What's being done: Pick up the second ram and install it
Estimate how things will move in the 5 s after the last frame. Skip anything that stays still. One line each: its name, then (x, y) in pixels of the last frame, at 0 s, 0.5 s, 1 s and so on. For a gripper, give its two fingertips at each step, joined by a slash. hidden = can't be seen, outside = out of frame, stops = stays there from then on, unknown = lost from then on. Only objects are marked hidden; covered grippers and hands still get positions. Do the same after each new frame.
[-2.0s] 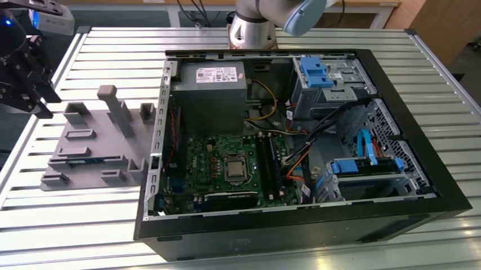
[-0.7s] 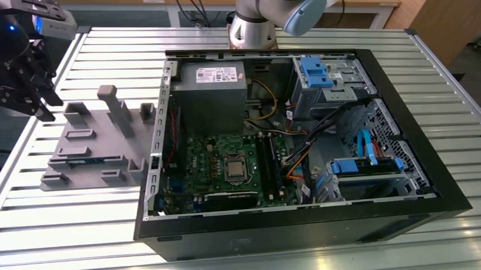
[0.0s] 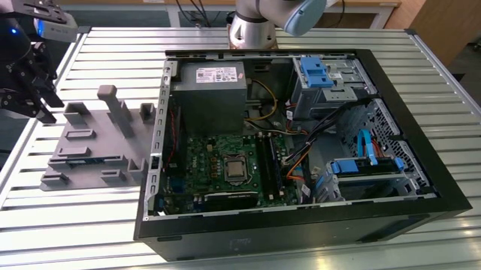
gripper: (61, 111)/(55, 125) (62, 112)/(56, 127) (63, 113)/(56, 127) (63, 113)/(57, 128) (64, 114)/(57, 129) (65, 116)/(58, 130) (66, 117)/(59, 131) (66, 117)/(59, 132) stops

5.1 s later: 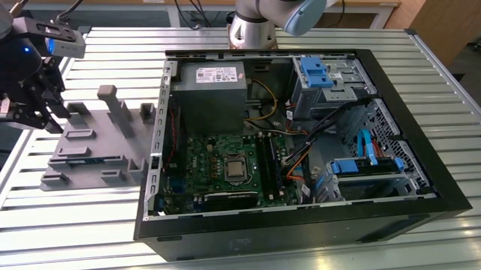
gripper: (68, 120)/(61, 135) (69, 122)/(62, 136) (70, 124)/(63, 138) (72, 127)/(65, 141) (73, 129)/(67, 143) (74, 130)/(68, 144) stops

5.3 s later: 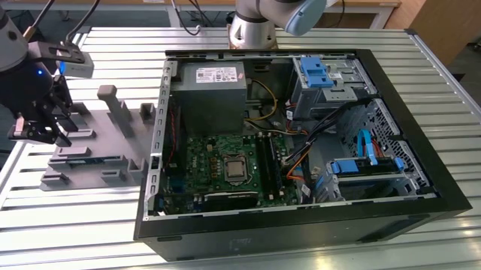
gripper: (75, 133)/(69, 147) (75, 134)/(69, 148) (76, 135)/(70, 148) (76, 135)/(70, 149) (77, 136)/(71, 150) (77, 137)/(72, 151) (78, 138)/(72, 151) (79, 138)/(73, 152) (79, 139)/(74, 153) stops

